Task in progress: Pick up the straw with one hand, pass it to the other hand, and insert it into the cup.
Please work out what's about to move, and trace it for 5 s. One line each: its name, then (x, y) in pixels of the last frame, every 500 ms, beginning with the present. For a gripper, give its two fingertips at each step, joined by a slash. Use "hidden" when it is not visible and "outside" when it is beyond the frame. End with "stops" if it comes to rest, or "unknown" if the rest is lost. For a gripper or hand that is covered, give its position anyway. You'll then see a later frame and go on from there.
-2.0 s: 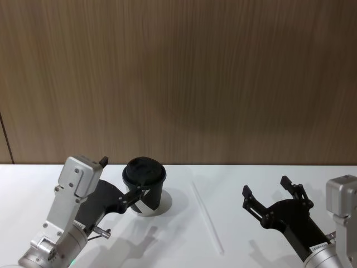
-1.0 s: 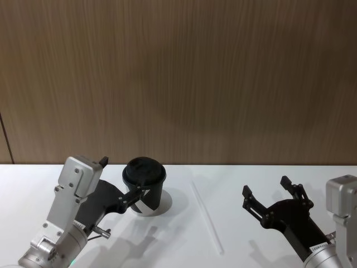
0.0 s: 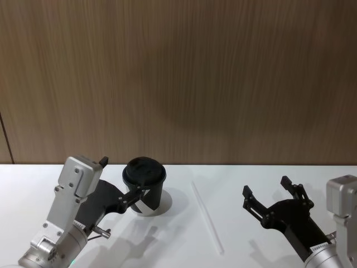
robot's right gripper: (247, 188)/(285, 178) (247, 193)/(283, 178) (244, 199)/(278, 182) (235, 206)/(267, 189) (222, 210)/(254, 193) (212, 206)/(244, 189) (207, 211)/(239, 194) (209, 222)/(241, 206) (206, 235)/(237, 216) (203, 242)/(234, 223) (202, 242)/(232, 224)

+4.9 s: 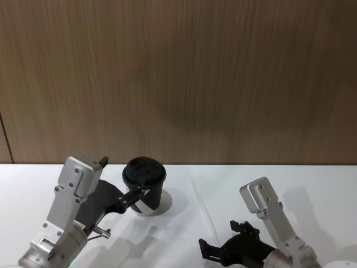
white straw: (208, 218) (208, 218) (208, 218) (208, 218) (208, 218) (204, 218) (195, 218) (188, 218) (196, 211) (220, 197) (231, 185)
robot's right gripper: (202, 242)/(232, 223) (201, 243)/(231, 226) (199, 244)/(229, 228) (198, 246)/(228, 230) (198, 248)/(226, 233) (203, 245)/(219, 237) (211, 243)/(214, 241) (212, 242)/(213, 242) (217, 237)/(218, 237) (243, 224)/(244, 223) (261, 213)/(262, 213)

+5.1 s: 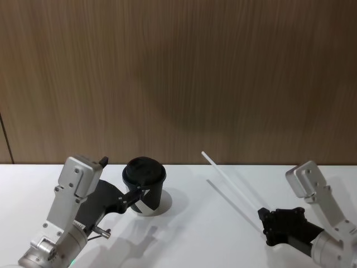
white straw: (233, 183) (220, 175) (201, 171) (186, 169) (182, 170) stops
robot's left gripper: (107, 158)/(142, 177) (107, 158)/(142, 177) (107, 158)/(142, 177) (107, 158)/(142, 177) (107, 158)/(142, 177) (107, 158)/(142, 177) (110, 161)/(145, 179) (115, 171)/(147, 185) (122, 172)/(151, 181) (130, 163)/(154, 170) (136, 154)/(156, 159)
robot's right gripper: (262, 212)/(263, 211) (258, 202)/(258, 201) (246, 194)/(247, 193) (238, 190)/(238, 188) stops

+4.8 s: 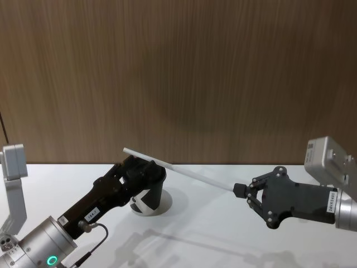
white straw: (180, 170) (180, 170) (180, 170) (180, 170) (180, 171) (178, 172) (177, 173) (176, 170) (168, 159) (150, 146) (136, 138)
robot's left gripper: (134, 157)/(155, 163) (139, 151)/(158, 154) (145, 148)/(161, 149) (149, 148)/(157, 148) (151, 150)/(153, 150) (151, 150)/(152, 150) (151, 150)/(152, 150) (153, 147)/(154, 147) (151, 135)/(152, 135) (135, 120)/(136, 120) (122, 111)/(123, 112)
robot's right gripper: (235, 189)/(236, 187) (235, 189)/(236, 187) (235, 189)/(236, 187) (235, 189)/(236, 187) (235, 189)/(236, 187) (234, 191)/(235, 185) (229, 200)/(236, 176) (227, 209)/(239, 167) stops

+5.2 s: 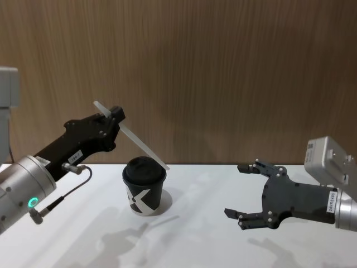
white straw: (132, 136) (127, 133) (122, 132) (123, 132) (124, 133) (125, 133) (127, 134) (131, 138) (144, 155) (156, 171) (156, 171)
robot's left gripper: (119, 109)/(120, 110) (117, 106)/(119, 106) (114, 105)/(115, 105) (115, 108)/(117, 108) (117, 108)/(118, 109) (119, 107)/(120, 107) (121, 108)/(122, 108) (126, 111)/(127, 112) (129, 113)/(135, 116) (124, 111)/(145, 119) (124, 116)/(155, 130)
robot's right gripper: (227, 210)/(239, 167) (227, 210)/(239, 167) (227, 210)/(239, 167) (227, 210)/(239, 167) (227, 210)/(239, 167) (227, 210)/(239, 167) (227, 210)/(239, 167) (227, 210)/(239, 167) (227, 210)/(239, 167) (227, 210)/(239, 167) (225, 187)/(241, 146)

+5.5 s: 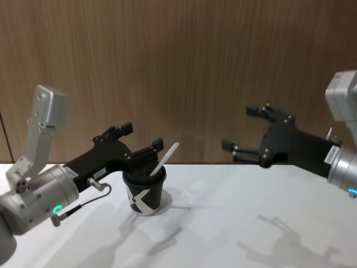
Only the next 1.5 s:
robot's left gripper: (131, 125)/(161, 141) (137, 125)/(167, 143) (139, 125)/(170, 143) (140, 125)/(170, 142)
robot's right gripper: (224, 140)/(249, 106) (226, 102)/(256, 79) (224, 87)/(256, 69) (223, 82)/(256, 66)

